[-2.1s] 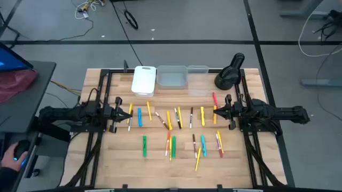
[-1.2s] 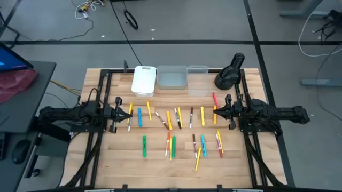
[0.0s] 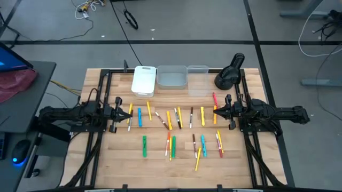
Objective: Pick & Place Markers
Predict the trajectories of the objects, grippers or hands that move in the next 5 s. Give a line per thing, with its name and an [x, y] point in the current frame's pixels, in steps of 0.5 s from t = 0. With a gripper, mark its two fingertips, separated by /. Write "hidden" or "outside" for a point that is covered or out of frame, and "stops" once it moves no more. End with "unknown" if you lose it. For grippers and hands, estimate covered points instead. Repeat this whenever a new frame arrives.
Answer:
thick orange marker: [215, 115] [215, 115] [215, 115] [215, 115] [215, 115] [215, 115] [213, 112] [203, 98] [192, 85] [192, 80] [195, 77]
robot's right gripper: [213, 112]/[213, 111] [214, 111]/[214, 110] [242, 90]/[241, 89] [209, 90]/[209, 90] [207, 112]/[209, 111] [213, 118]/[219, 116] [214, 118]/[216, 118] [212, 117]/[213, 117] [192, 91]/[193, 91] [193, 77]/[194, 77] [196, 79]/[197, 79]

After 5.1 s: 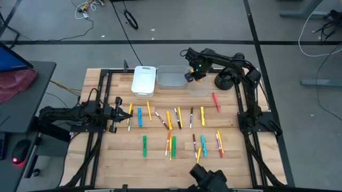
thin yellow marker: [130, 114] [130, 114] [130, 114] [130, 114] [130, 114] [130, 114] [130, 114] [129, 113] [129, 113] [128, 113] [121, 113]
robot's left gripper: [132, 116]/[132, 117] [132, 116]/[132, 117] [132, 116]/[132, 117] [132, 116]/[132, 117] [125, 105]/[125, 105] [133, 100]/[133, 100] [121, 105]/[125, 105] [127, 105]/[133, 105] [129, 105]/[134, 106] [130, 106]/[132, 107] [123, 107]/[124, 107]
robot's right gripper: [196, 80]/[198, 80] [196, 83]/[197, 82] [196, 81]/[200, 80] [184, 73]/[188, 71] [171, 86]/[173, 83] [172, 90]/[175, 87] [182, 96]/[184, 92] stops

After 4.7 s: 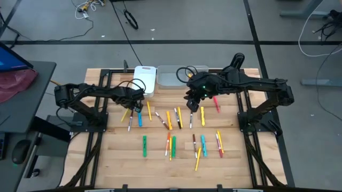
thin yellow marker: [126, 113] [118, 114] [118, 114] [118, 114] [119, 114] [133, 101] [144, 80] stops
robot's left gripper: [128, 105]/[130, 106] [120, 110]/[120, 110] [117, 108]/[119, 109] [116, 115]/[120, 116] [116, 116]/[117, 117] [140, 97]/[141, 97] [144, 81]/[145, 81] [143, 82]/[145, 82] [144, 80]/[148, 80] [134, 75]/[138, 77] [125, 90]/[128, 91]
robot's right gripper: [184, 97]/[186, 94] [184, 97]/[186, 93] [187, 94]/[189, 89] [186, 91]/[188, 87] [186, 90]/[188, 86] [189, 89]/[191, 85] [194, 93]/[195, 88] [193, 93]/[196, 89] [192, 93]/[195, 90] [182, 107]/[184, 104] [185, 118]/[190, 115]

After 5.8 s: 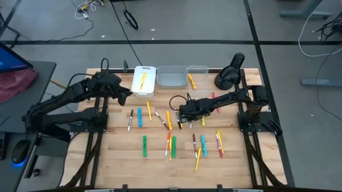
grey marker with black cap: [191, 117] [191, 115] [182, 99] [172, 79] [173, 79] [175, 79] [176, 79] hidden hidden hidden [176, 79]
robot's left gripper: [130, 90]/[132, 93] [131, 89]/[133, 92] [132, 88]/[134, 90] [133, 86]/[135, 89] [131, 80]/[134, 82] [130, 79]/[133, 81] [130, 80]/[133, 82] [129, 88]/[132, 90] [129, 96]/[132, 98] [134, 109]/[141, 111] [137, 114]/[144, 115]
robot's right gripper: [190, 118]/[193, 117] [192, 117]/[193, 116] [179, 100]/[180, 100] [168, 72]/[169, 72] [171, 74]/[171, 73] [173, 80]/[173, 79] [175, 78]/[178, 75] [167, 82]/[169, 80] [183, 106]/[185, 103] [202, 105]/[206, 101] [203, 104]/[206, 98]

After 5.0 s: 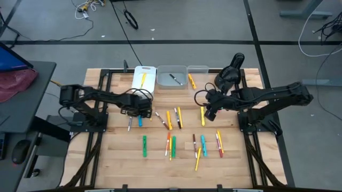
thick blue marker: [139, 117] [146, 111] [152, 104] [166, 89] [170, 84] [177, 79] [188, 74] [194, 76] [196, 79] [198, 81] [200, 81]
robot's left gripper: [137, 114]/[144, 115] [140, 114]/[142, 115] [155, 100]/[157, 101] [170, 82]/[171, 84] [170, 80]/[171, 82] [166, 77]/[168, 82] [157, 81]/[160, 86] [158, 86]/[161, 91] [159, 91]/[161, 96] [161, 88]/[163, 93] [161, 85]/[164, 90]
robot's right gripper: [203, 104]/[206, 98] [204, 103]/[206, 98] [187, 99]/[189, 95] [163, 101]/[166, 93] [164, 93]/[165, 90] [179, 85]/[180, 84] [191, 80]/[193, 79] [196, 82]/[197, 82] [196, 85]/[199, 84] [193, 82]/[198, 79] [183, 102]/[186, 97]

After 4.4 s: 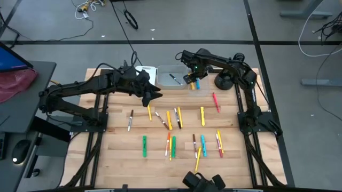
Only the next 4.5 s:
thick blue marker: [197, 81] [200, 81] [202, 81] stops
robot's right gripper: [195, 82]/[200, 80] [183, 95]/[186, 90] [208, 129]/[213, 124] [220, 135]/[227, 134] [217, 134]/[222, 134] [220, 133]/[221, 133] [219, 133]/[221, 133] [214, 130]/[216, 130] [213, 130]/[218, 130] [220, 131]/[224, 131]

